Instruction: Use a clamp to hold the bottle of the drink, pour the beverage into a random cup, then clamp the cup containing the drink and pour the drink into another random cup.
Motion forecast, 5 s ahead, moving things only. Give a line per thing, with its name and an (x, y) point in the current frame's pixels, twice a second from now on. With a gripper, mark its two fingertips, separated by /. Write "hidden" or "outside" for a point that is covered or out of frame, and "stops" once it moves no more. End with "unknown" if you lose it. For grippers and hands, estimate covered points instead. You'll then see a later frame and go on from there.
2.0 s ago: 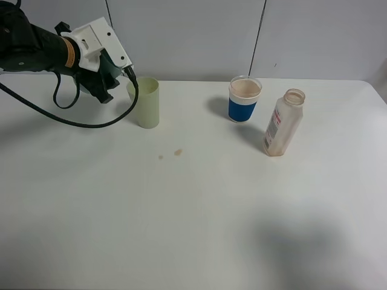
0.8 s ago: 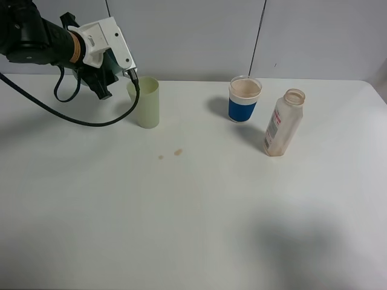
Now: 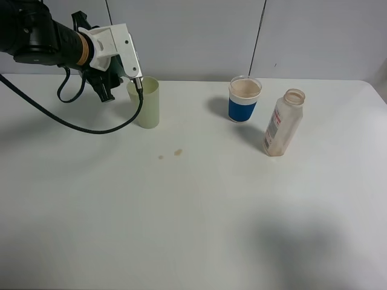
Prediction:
teal cup: (106, 62) (107, 61) (107, 60) (107, 61) (109, 60) (109, 54) (109, 53) (110, 53) (112, 53) (115, 53) (117, 43)
black gripper: (117, 82)/(99, 36) (116, 83)/(100, 33) (113, 84)/(100, 31) (112, 84)/(102, 30) (112, 85)/(104, 31) (112, 80)/(105, 25) (111, 79)/(106, 24) (109, 79)/(108, 24) (111, 80)/(112, 25) (112, 80)/(117, 25) (114, 71)/(120, 14)

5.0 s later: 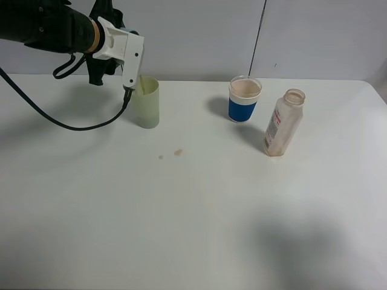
teal cup: (117, 43) (117, 41) (117, 40) (120, 41) (119, 41) (121, 46) (110, 44) (101, 41) (96, 44) (82, 61) (67, 76)
black gripper: (114, 71)/(120, 14) (114, 68)/(122, 11) (111, 66)/(125, 12) (114, 66)/(131, 13) (114, 67)/(129, 13) (123, 71)/(119, 12) (121, 62)/(104, 17) (119, 54)/(91, 21) (114, 55)/(84, 30) (102, 71)/(69, 51) (88, 91)/(56, 72)

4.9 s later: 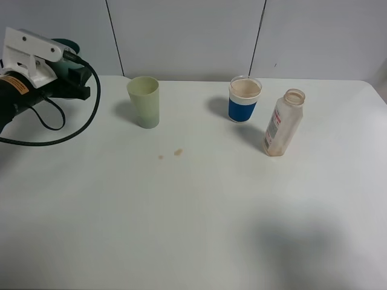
teal cup: (67, 69) (66, 96) (81, 123) (85, 117) (92, 110) (96, 104) stops
black gripper: (88, 85)/(56, 65) (88, 113)/(56, 91) (100, 137)/(72, 120) (103, 130)/(76, 113) (109, 123)/(83, 105) (113, 117)/(88, 99) (115, 118)/(90, 101) (115, 118)/(90, 101) (115, 116)/(88, 100) (116, 107)/(83, 98) (116, 97)/(80, 93)

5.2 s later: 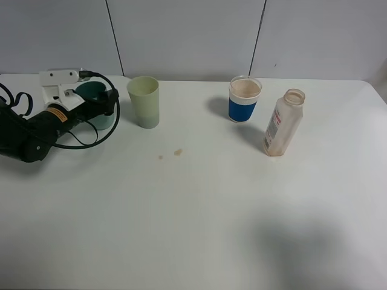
black gripper: (115, 94)/(79, 91) (109, 76)/(72, 77) (106, 52)/(66, 55) (95, 18)/(52, 21) outside outside outside outside outside outside outside

